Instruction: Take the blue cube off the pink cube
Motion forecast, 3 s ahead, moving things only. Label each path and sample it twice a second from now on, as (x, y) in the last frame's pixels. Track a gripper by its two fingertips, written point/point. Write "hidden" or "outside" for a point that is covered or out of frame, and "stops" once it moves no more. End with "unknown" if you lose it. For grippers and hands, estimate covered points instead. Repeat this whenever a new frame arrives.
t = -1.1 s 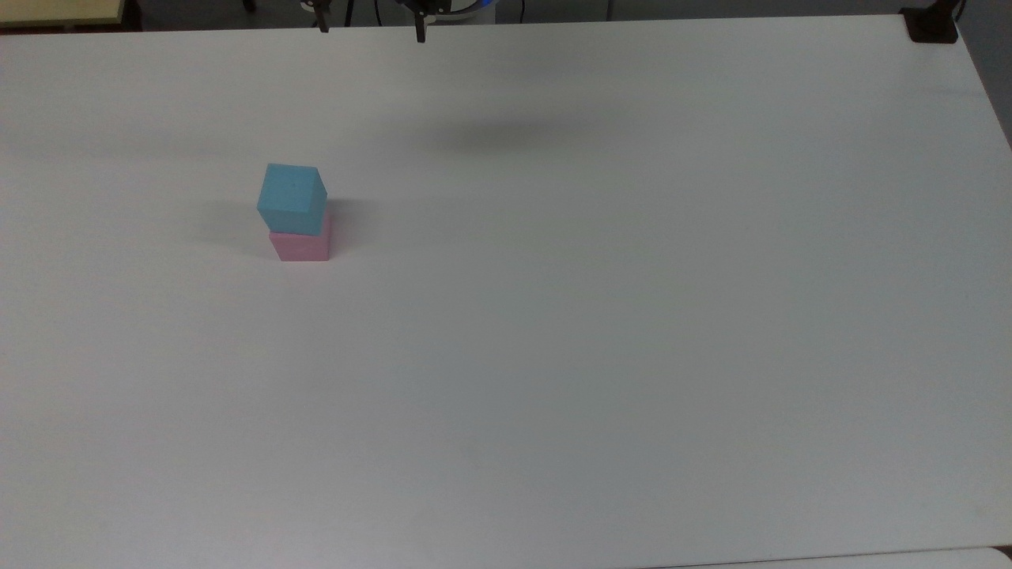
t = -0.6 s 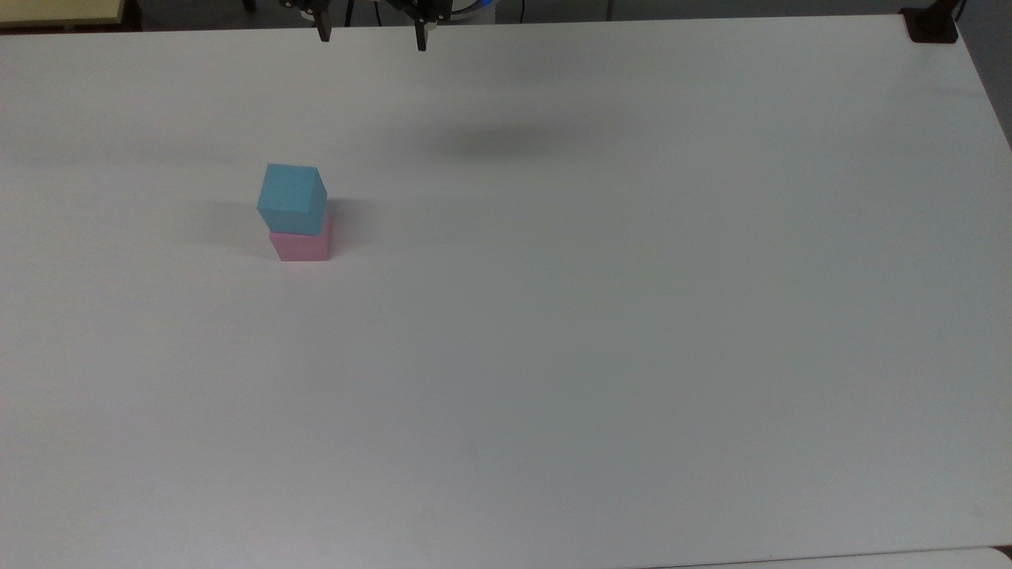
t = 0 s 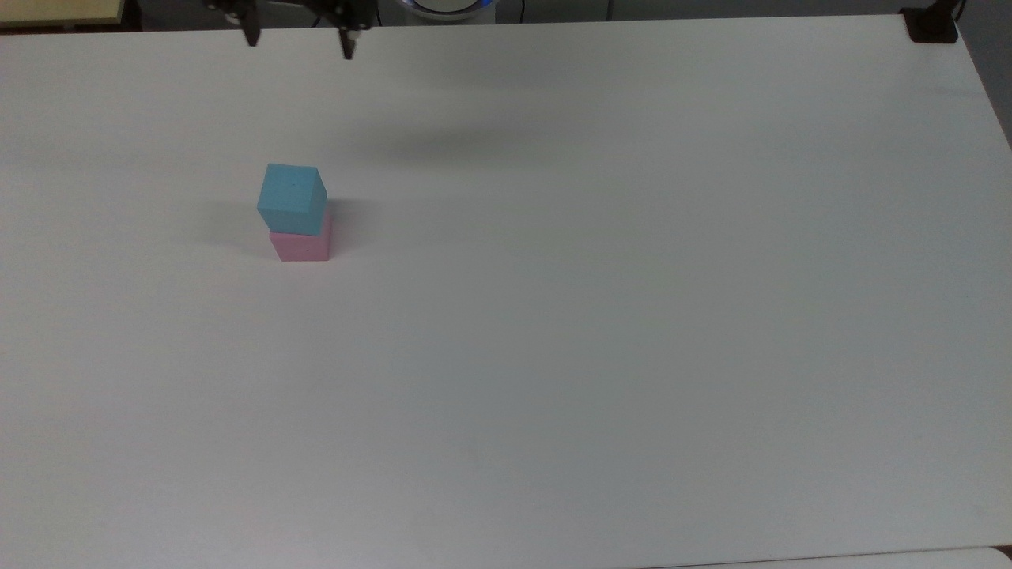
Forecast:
blue cube: (293, 199) (293, 199) (293, 199) (266, 187) (173, 154) (98, 147) (108, 162)
black robot gripper: (253, 44)/(348, 58) (222, 115)/(309, 126) (241, 165)/(315, 175) (234, 175)/(297, 186) (142, 139)/(198, 152) (69, 134)/(127, 145) (81, 153)/(157, 163)

